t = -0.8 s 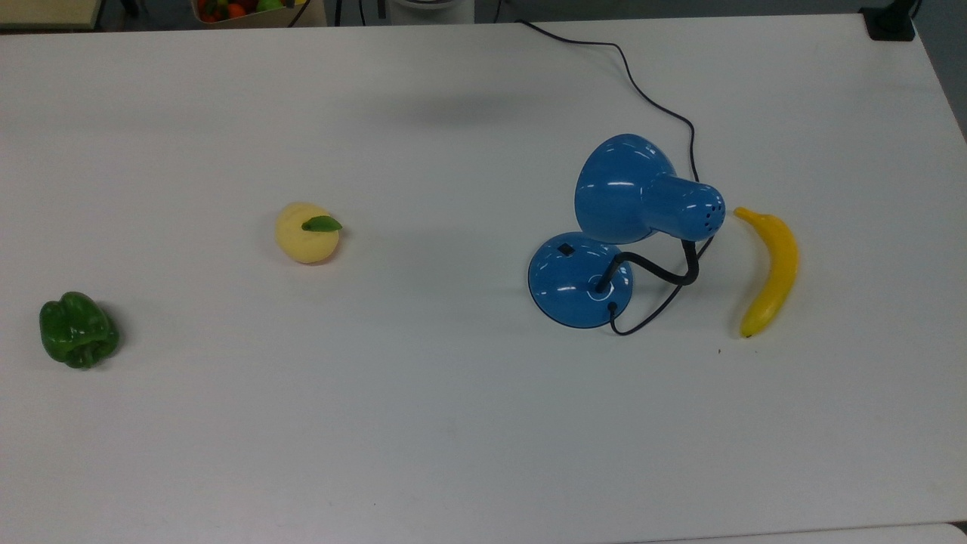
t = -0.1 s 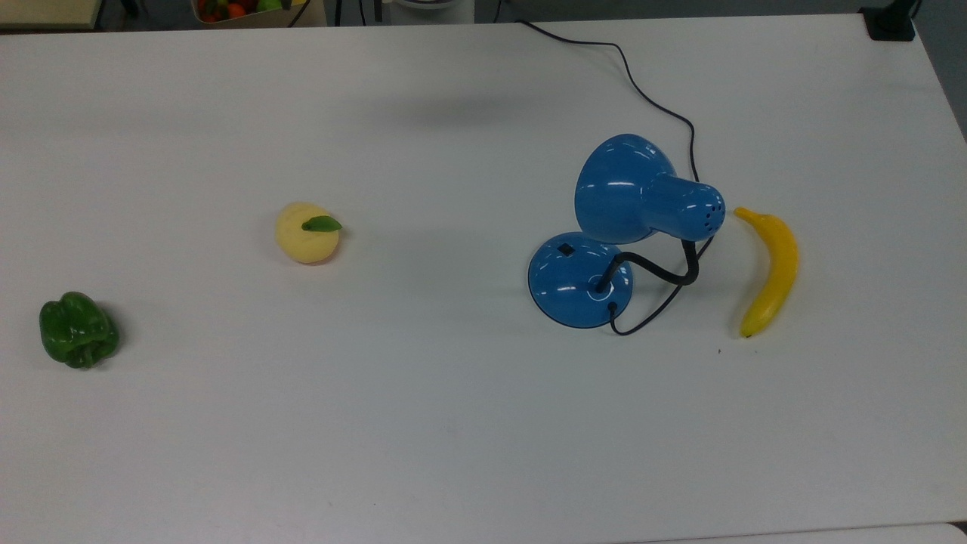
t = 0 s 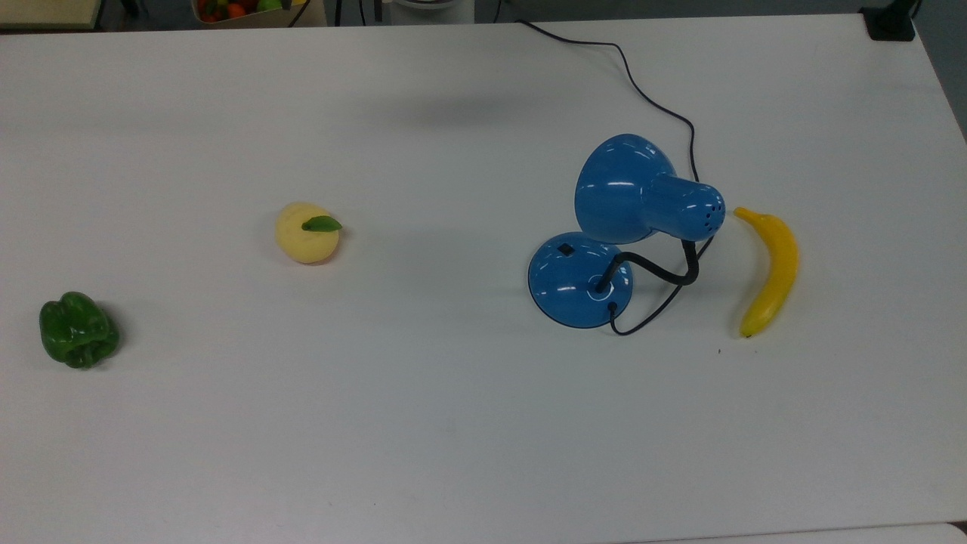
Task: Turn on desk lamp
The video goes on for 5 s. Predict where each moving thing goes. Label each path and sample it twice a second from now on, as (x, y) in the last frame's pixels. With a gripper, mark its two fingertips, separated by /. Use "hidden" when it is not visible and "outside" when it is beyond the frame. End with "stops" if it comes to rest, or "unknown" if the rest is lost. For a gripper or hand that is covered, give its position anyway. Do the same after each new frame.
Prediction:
gripper: (292, 8)/(374, 18) (292, 8)/(373, 19) (322, 21)/(346, 24) (342, 31)/(343, 31) (414, 107)/(415, 107) (472, 169)/(473, 169) (524, 212)/(525, 212) (556, 247)/(556, 247) (570, 254)/(570, 254) stops

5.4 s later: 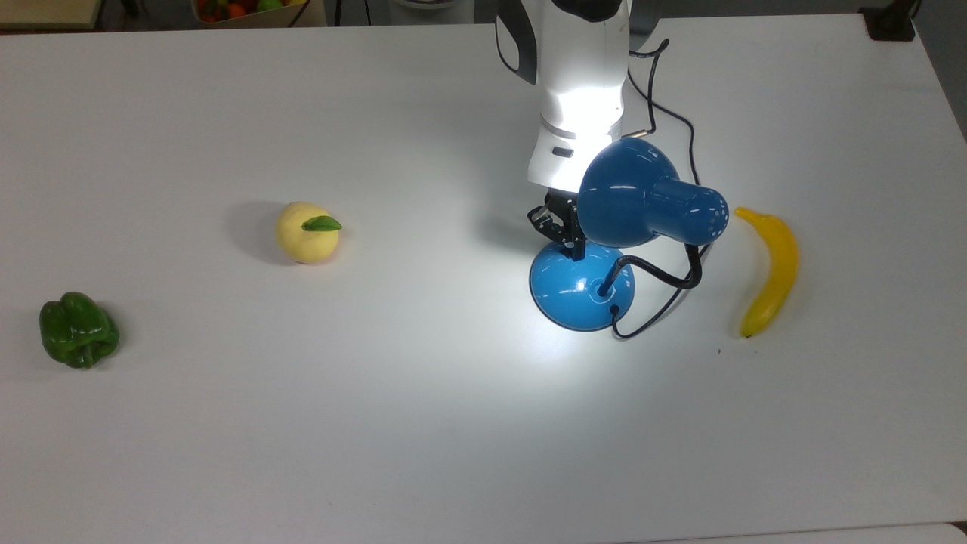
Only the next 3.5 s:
gripper: (577, 263)/(577, 263) (575, 261)/(576, 260) (525, 212)/(526, 211) (409, 138)/(409, 138) (366, 57)/(367, 57) (335, 34)/(359, 37) (305, 20)/(386, 31) (316, 23)/(397, 33)

